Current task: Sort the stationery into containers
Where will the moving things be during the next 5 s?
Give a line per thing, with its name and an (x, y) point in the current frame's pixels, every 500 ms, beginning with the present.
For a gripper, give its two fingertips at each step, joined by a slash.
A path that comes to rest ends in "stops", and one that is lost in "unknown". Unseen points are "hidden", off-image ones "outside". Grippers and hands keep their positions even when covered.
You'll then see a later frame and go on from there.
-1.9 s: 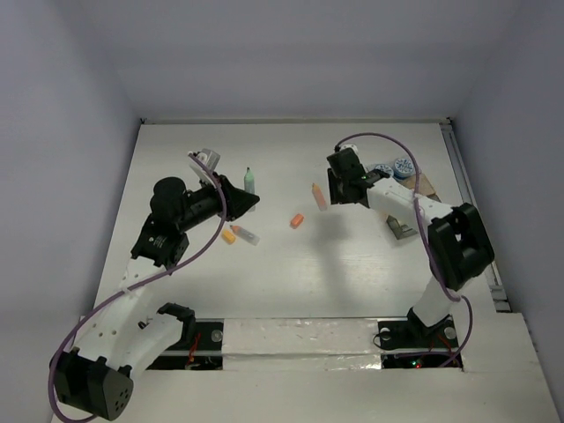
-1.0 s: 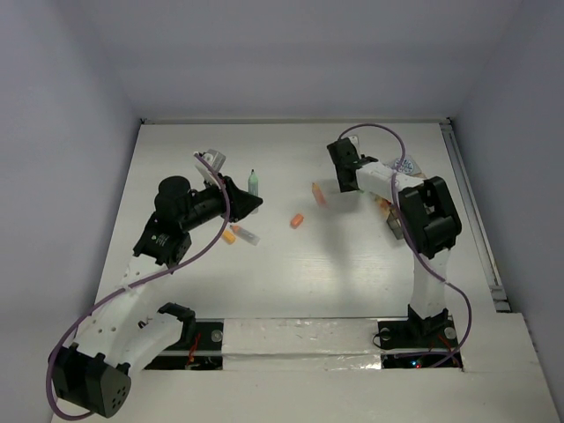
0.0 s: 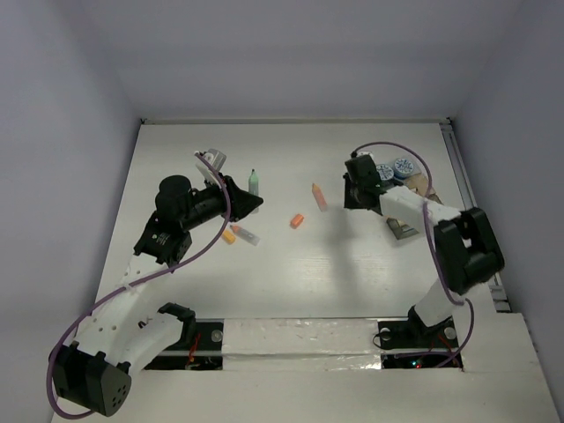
green cap: hidden (307, 250) (308, 251) (311, 252) (310, 251) hidden (261, 152) (253, 160) (249, 166) hidden hidden
robot's right gripper: (347, 202)/(352, 202) (304, 246)/(308, 246) (305, 248)/(315, 248) (302, 248)/(318, 246) (305, 245)/(311, 243) (296, 220)/(302, 218) (265, 132)/(272, 132) (246, 147)/(253, 145) (243, 150)/(250, 149) (244, 161)/(251, 159) (246, 170)/(252, 169)

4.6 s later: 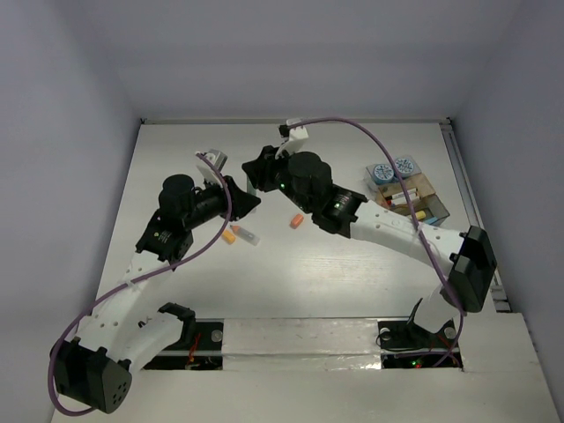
green highlighter: (251, 190) (253, 197) (255, 203) (256, 221) (271, 217) (342, 185) (405, 200) (414, 216) (416, 220) hidden hidden
robot's left gripper: (256, 197)/(259, 198) (258, 202)/(260, 203) (258, 207)/(261, 208) (259, 226)/(261, 227) (267, 222)/(272, 223) (258, 199)/(281, 213) (247, 199)/(271, 218) (244, 201)/(269, 219) (243, 201)/(269, 219) (224, 193)/(254, 204) (191, 187)/(225, 187)
robot's right gripper: (244, 164)/(250, 162) (245, 173)/(252, 172) (248, 180)/(254, 179) (251, 202)/(257, 202) (265, 195)/(270, 196) (337, 133)/(343, 136) (435, 187)/(440, 192) (432, 197)/(437, 202) (427, 189)/(441, 204) (367, 172)/(377, 176) (260, 209)/(273, 201)

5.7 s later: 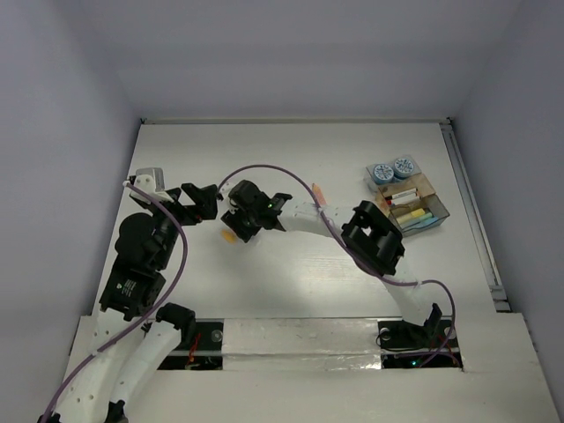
grey highlighter with orange tip: (245, 234) (247, 229) (255, 210) (265, 174) (255, 183) (248, 187) (245, 187) (241, 186) stops
robot's left gripper: (180, 187)/(215, 184) (180, 187)/(214, 185) (204, 187)/(235, 189) (237, 195)/(260, 202) (249, 198)/(259, 201) (250, 198)/(252, 199) (247, 197)/(250, 198) (243, 197)/(246, 198) stops
robot's right gripper: (239, 236)/(248, 225) (240, 231)/(246, 225) (257, 212)/(262, 209) (265, 165)/(271, 164) (247, 177)/(252, 176) (242, 183)/(247, 182) (255, 192)/(272, 188) (282, 227)/(306, 224) (281, 229)/(303, 228) (275, 215)/(294, 212) (271, 212)/(295, 203)

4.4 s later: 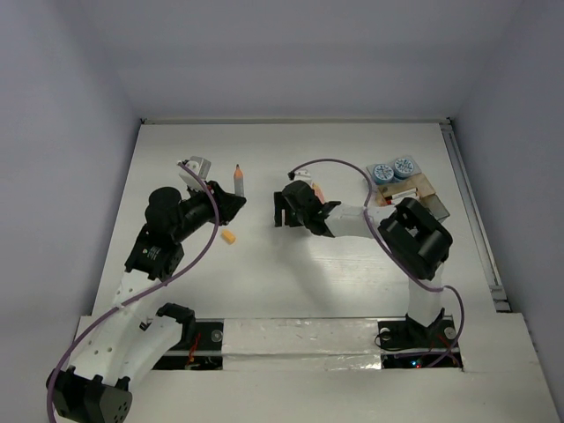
grey highlighter with orange tip: (239, 185) (239, 185) (239, 185) (238, 185) (238, 185) (238, 185) (239, 187) (240, 188) (244, 191) stops
orange cap: hidden (297, 220) hidden hidden hidden hidden hidden hidden hidden (245, 163) (245, 164)
robot's right gripper: (276, 217)/(297, 215) (271, 215)/(295, 206) (262, 233)/(286, 222) (263, 235)/(288, 226) (272, 222)/(296, 217) (274, 217)/(295, 212) (280, 216)/(293, 211) (289, 205)/(295, 203) (276, 127)/(282, 127) (242, 156)/(247, 156) (240, 160)/(245, 159)

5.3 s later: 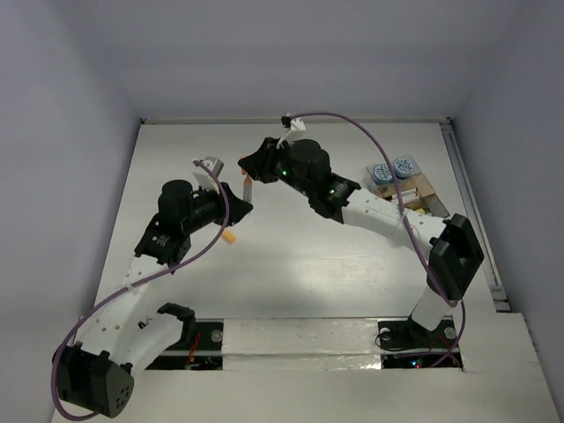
grey highlighter with orange tip: (248, 193) (246, 192) (245, 194) (246, 202) (247, 218) (245, 236) (266, 234) (360, 203) (411, 206) (416, 221) (419, 226)
orange cap: (245, 166) (246, 170) (245, 174) (246, 184) (247, 200) (246, 217) (269, 216) (369, 191) hidden hidden (427, 221)
robot's left gripper: (248, 204)/(251, 205) (247, 202)/(249, 203) (245, 203)/(248, 204) (246, 209)/(249, 210) (249, 229)/(251, 230) (243, 249)/(246, 249) (244, 231)/(251, 233) (231, 196)/(256, 205) (235, 200)/(261, 212) stops
robot's right gripper: (240, 161)/(245, 160) (241, 165)/(246, 164) (238, 173)/(243, 172) (238, 181)/(243, 180) (245, 204)/(249, 203) (238, 226)/(243, 226) (255, 222)/(259, 222) (364, 168)/(369, 171) (436, 191)/(441, 196) (425, 196)/(439, 211) (382, 176)/(403, 185)

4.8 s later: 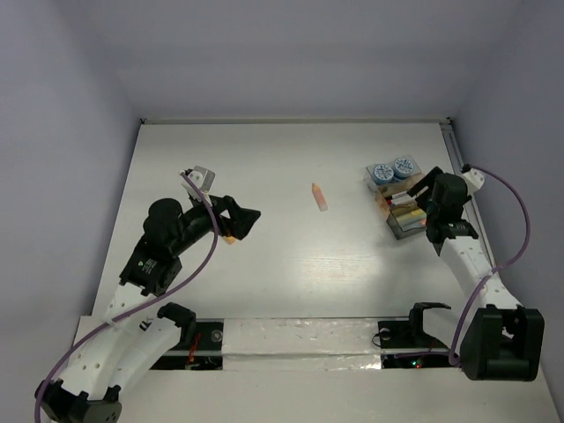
pink highlighter with yellow tip: (319, 197) (319, 197) (319, 197) (320, 193) (279, 189) (253, 190) (246, 189) (243, 190) (235, 189) (226, 185) (219, 183)
robot's left gripper: (233, 200)/(259, 212) (227, 198)/(255, 207) (224, 198)/(252, 204) (227, 200)/(254, 205) (234, 202)/(256, 207) (238, 203)/(247, 205) (242, 201)/(251, 203) (243, 200)/(251, 202) (244, 202)/(247, 203) (232, 195)/(235, 195) (225, 193)/(228, 193)
robot's right gripper: (416, 184)/(434, 199) (329, 178)/(351, 178) (315, 194)/(332, 190) (315, 192)/(319, 191) (276, 184)/(281, 183) (239, 188)/(245, 186) (239, 183)/(245, 181) (234, 187)/(239, 186) (232, 190)/(239, 189) (259, 207)/(259, 207) (235, 252)/(244, 245)

